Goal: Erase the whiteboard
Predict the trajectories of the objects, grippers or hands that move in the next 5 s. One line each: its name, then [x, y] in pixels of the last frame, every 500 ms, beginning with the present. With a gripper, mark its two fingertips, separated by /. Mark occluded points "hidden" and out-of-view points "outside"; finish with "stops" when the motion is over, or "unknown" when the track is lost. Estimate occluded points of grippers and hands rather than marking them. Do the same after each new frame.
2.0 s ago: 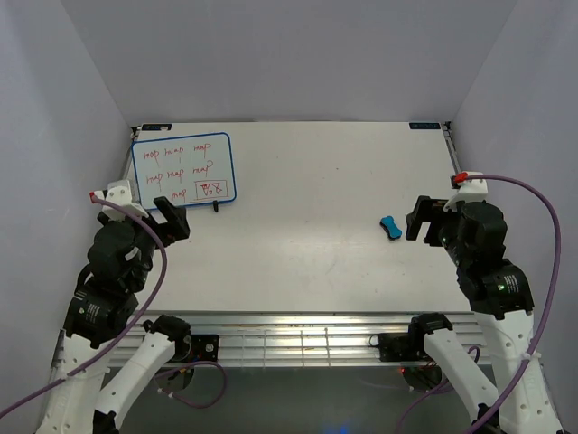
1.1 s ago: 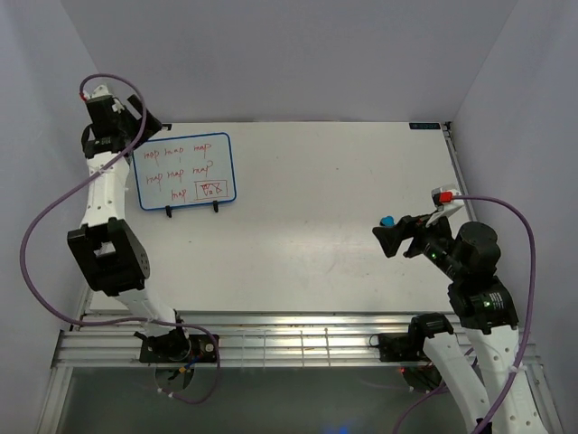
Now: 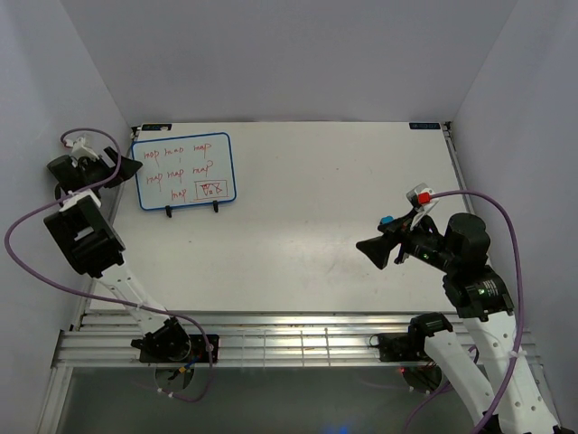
blue-framed whiteboard: [184, 171] [184, 171] [184, 171] [188, 170] [186, 169] [181, 163] [186, 147] [214, 137] [249, 194] [253, 234] [256, 248]
robot's left gripper: [124, 169]/[140, 163] [144, 169]/[153, 166] [153, 165]/[157, 165] [157, 164]/[157, 164] [155, 163]/[155, 163] [151, 155]/[152, 155] [156, 141]/[156, 141] [196, 117]/[196, 117] [218, 182]/[219, 182] [224, 225]/[225, 224] [232, 232]/[234, 232]
robot's right gripper: [357, 242]/[377, 226] [356, 240]/[376, 224] [355, 240]/[374, 223] [354, 240]/[374, 223] [355, 239]/[374, 223] [356, 240]/[375, 223] [356, 240]/[375, 223] [365, 221]/[391, 214] [377, 206]/[406, 204] [379, 222]/[402, 221] [384, 224]/[399, 222]

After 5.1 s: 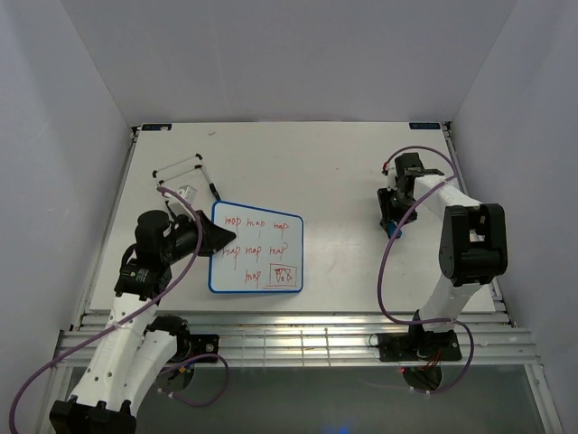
blue eraser: [390, 228] [390, 228] [370, 221] [289, 230] [249, 225] [234, 220] [239, 222] [269, 229] [298, 238] [277, 241] [246, 237]
robot's right gripper: [384, 227]/[397, 225] [386, 228]/[396, 227] [380, 223]/[382, 223] [282, 236]/[284, 234] [241, 213]/[244, 210] [236, 221]/[238, 218] [239, 221]/[241, 218] [269, 229]/[271, 227] [305, 238]/[308, 237] [271, 250]/[274, 248] [246, 236]/[248, 234]

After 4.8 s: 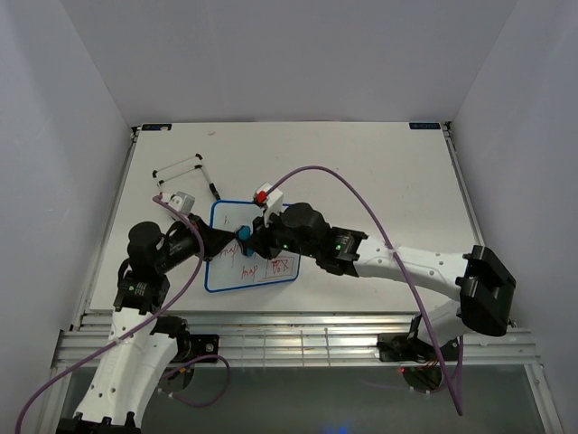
blue-framed whiteboard: [254, 245] [254, 242] [256, 244] [260, 252] [262, 257] [260, 257] [261, 257] [265, 256] [259, 241] [252, 243] [252, 243]
blue eraser: [245, 241] [247, 229] [235, 223] [227, 226] [250, 235] [253, 242] [250, 260] [218, 285] [248, 251] [253, 249] [239, 261]
robot's right gripper: [246, 240]/[248, 238] [250, 228]/[253, 225] [234, 224]/[236, 220] [227, 224]/[230, 220] [255, 236]/[257, 233] [254, 246]/[257, 242] [250, 262]/[253, 259] [220, 286]/[222, 282] [247, 253]/[250, 250] [248, 251]/[251, 249] [241, 259]/[244, 256]

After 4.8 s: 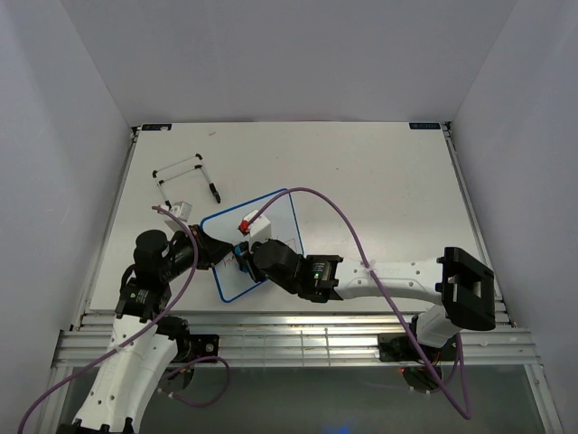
blue-framed whiteboard: [252, 243] [251, 242] [249, 239] [246, 236] [245, 235] [246, 236] [250, 237] [255, 238] [263, 239] [270, 244] [272, 246]
blue eraser: [242, 257] [233, 268] [230, 268] [232, 261] [230, 259] [234, 259] [275, 227] [254, 243] [270, 236] [270, 236] [250, 244]
robot's left gripper: [231, 244]/[233, 244] [229, 242]/[231, 242] [228, 240]/[230, 240] [227, 239]/[228, 239] [226, 239]/[227, 239] [226, 240]/[228, 239] [232, 245]/[233, 244] [236, 242]/[238, 242] [242, 247]/[243, 247] [246, 250]/[248, 250] [247, 251]/[248, 251]
robot's right gripper: [242, 259]/[245, 256] [236, 266]/[239, 263] [227, 270]/[230, 267] [236, 256]/[239, 254] [230, 261]/[233, 258] [232, 260]/[235, 257] [282, 223]/[285, 222] [253, 241]/[256, 238] [264, 235]/[267, 233] [277, 236]/[280, 234] [247, 244]/[249, 241]

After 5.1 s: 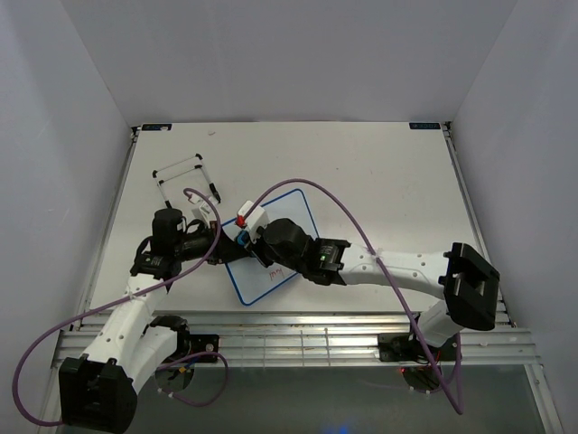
blue eraser: [247, 244] [264, 261] [283, 269] [260, 262] [292, 247] [316, 232] [294, 263] [311, 261] [321, 254] [292, 270] [304, 259]
robot's left gripper: [247, 251]/[248, 251] [248, 252]/[249, 252] [246, 247]/[247, 247] [245, 253]/[246, 252] [247, 256]/[248, 255] [249, 257]/[250, 256] [249, 260]/[250, 259] [250, 260]/[251, 259] [250, 258]/[251, 257] [251, 263]/[252, 262] [251, 263]/[252, 262]
robot's right gripper: [247, 245]/[250, 242] [267, 262]/[269, 259] [284, 269]/[287, 267] [258, 262]/[261, 259] [289, 249]/[292, 247] [318, 230]/[322, 229] [288, 263]/[290, 261] [308, 265]/[311, 263] [326, 245]/[330, 243] [291, 271]/[294, 269] [300, 260]/[303, 258]

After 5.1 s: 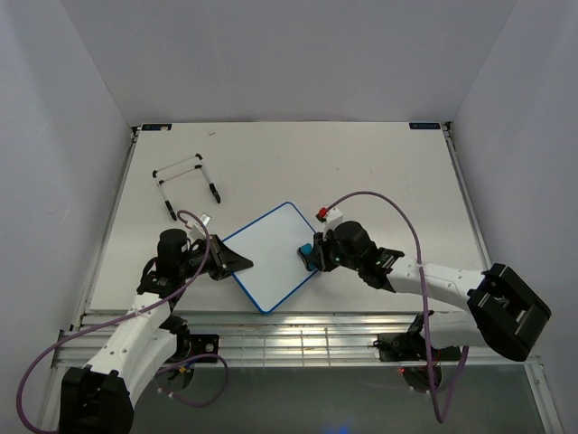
blue-framed whiteboard: [275, 257] [275, 258] [277, 259] [275, 258] [275, 258] [277, 262] [274, 255] [274, 243] [261, 210] [234, 172] [216, 161]
blue eraser: [307, 257] [306, 257] [303, 268] [316, 254] [315, 251] [259, 286] [304, 252] [338, 231] [361, 246] [366, 251] [366, 251]
robot's left gripper: [251, 263]/[252, 262] [251, 263]/[252, 262] [252, 264]/[253, 263] [252, 264]/[253, 263] [251, 263]/[252, 262] [251, 264]/[252, 263] [250, 260]/[251, 259] [248, 251]/[249, 251] [245, 212]/[246, 212] [206, 162]/[207, 162] [188, 149]/[189, 149]
robot's right gripper: [307, 257]/[310, 255] [307, 256]/[310, 254] [304, 268]/[307, 266] [317, 253]/[320, 252] [318, 249]/[321, 248] [258, 287]/[260, 284] [299, 253]/[302, 252] [337, 233]/[341, 232] [358, 251]/[373, 249] [354, 239]/[380, 235] [347, 242]/[370, 236]

